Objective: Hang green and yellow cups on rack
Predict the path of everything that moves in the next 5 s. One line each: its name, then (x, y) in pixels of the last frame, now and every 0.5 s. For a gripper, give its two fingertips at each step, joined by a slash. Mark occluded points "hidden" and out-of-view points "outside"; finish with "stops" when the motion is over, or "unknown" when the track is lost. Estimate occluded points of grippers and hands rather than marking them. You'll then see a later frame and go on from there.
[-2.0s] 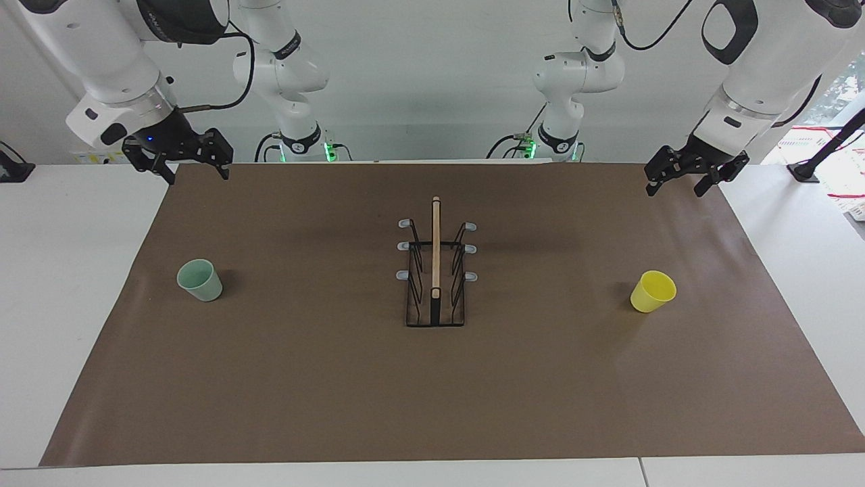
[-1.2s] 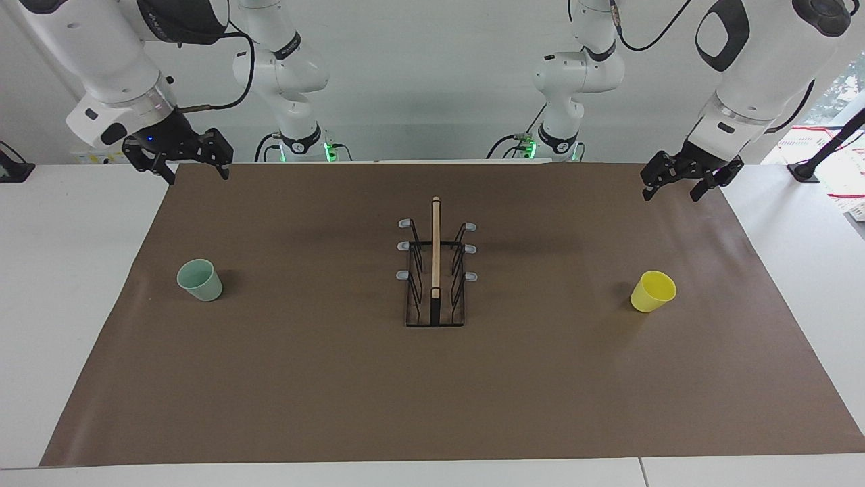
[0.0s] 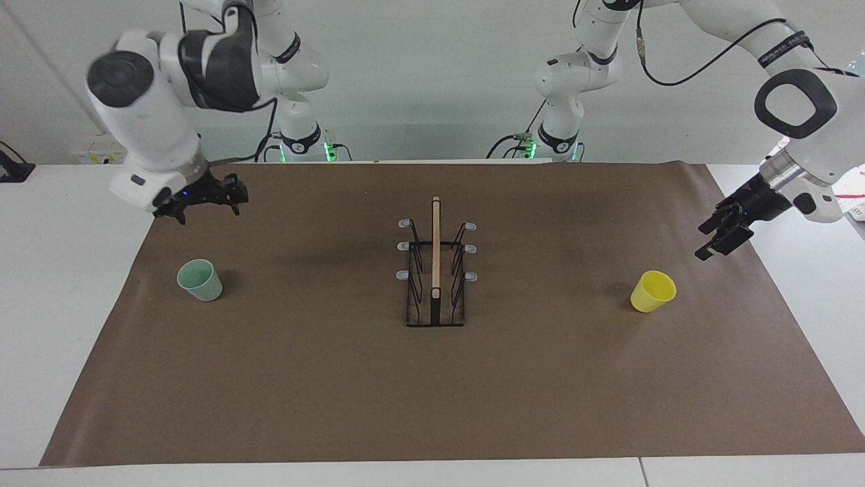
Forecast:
green cup: (200, 280) (200, 280) (200, 280) (200, 280) (200, 280) (198, 279) (195, 278) (181, 274) (190, 266) (213, 243) (236, 203)
yellow cup: (653, 291) (653, 291) (653, 291) (653, 291) (653, 291) (656, 290) (664, 289) (649, 279) (589, 262) (537, 245) (505, 232)
robot's left gripper: (702, 255)/(704, 232) (725, 280)/(702, 248) (712, 289)/(685, 258) (676, 297)/(647, 270) (666, 308)/(635, 283) (659, 312)/(628, 287) (661, 314)/(639, 296) (663, 302)/(642, 282) (612, 292)/(606, 270) (548, 270)/(555, 249) (515, 251)/(524, 232)
robot's right gripper: (184, 217)/(233, 209) (230, 276)/(263, 253) (237, 280)/(253, 249) (232, 283)/(240, 253) (213, 294)/(216, 264) (201, 298)/(202, 267) (192, 297)/(193, 273) (180, 296)/(187, 275) (171, 271)/(195, 255) (192, 257)/(217, 239) (228, 217)/(252, 195)

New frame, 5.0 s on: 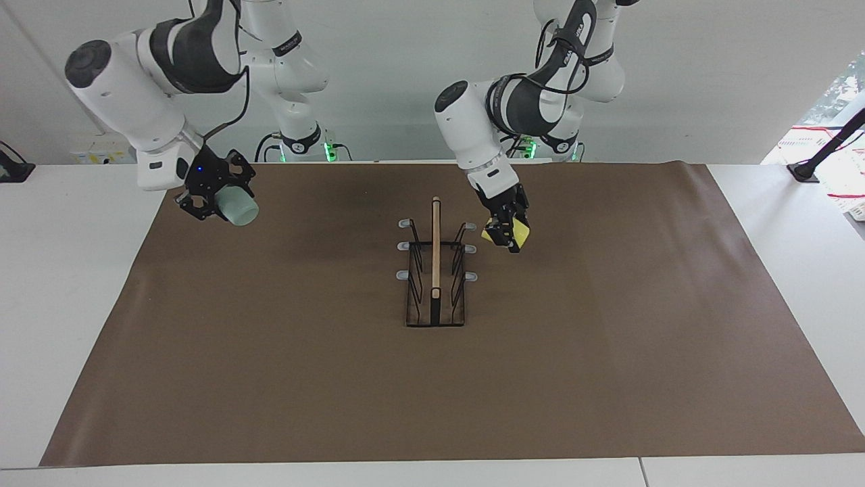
green cup: (235, 204) (244, 185) (260, 178) (312, 186) (379, 192) (405, 209) (409, 217) (409, 224) (406, 233) stops
yellow cup: (507, 233) (489, 223) (473, 216) (464, 216) (466, 234) stops
robot's left gripper: (517, 252)/(526, 233) (498, 241)/(508, 223) (482, 230)/(493, 213) (472, 225)/(484, 209) (464, 222)/(488, 199) (531, 228)/(565, 209) (612, 228)/(652, 220) (661, 199)/(705, 196) stops
robot's right gripper: (225, 219)/(250, 199) (248, 203)/(264, 175) (271, 198)/(280, 166) (317, 203)/(324, 172) (386, 209)/(396, 178) (409, 231)/(418, 203) (413, 233)/(422, 207) (412, 240)/(422, 215) (406, 242)/(419, 208) (325, 244)/(335, 208) (253, 246)/(263, 208)

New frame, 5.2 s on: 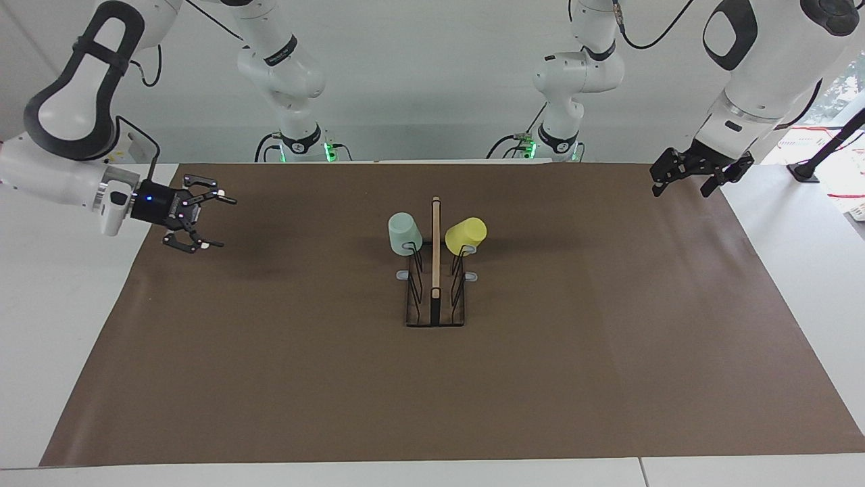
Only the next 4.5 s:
robot's left gripper: (659, 192)/(704, 192) (658, 192)/(703, 192) (658, 193)/(703, 193) (654, 193)/(699, 193) (648, 193)/(694, 194) (647, 193)/(693, 194) (645, 193)/(690, 195) (645, 193)/(690, 195) (638, 193)/(684, 194) (638, 193)/(683, 194)
robot's right gripper: (221, 244)/(233, 204) (185, 221)/(215, 184) (190, 180)/(238, 165) (181, 177)/(230, 172) (175, 176)/(225, 173) (162, 176)/(213, 175) (154, 173)/(204, 172) (150, 174)/(199, 176) (157, 176)/(208, 177) (156, 177)/(207, 177)

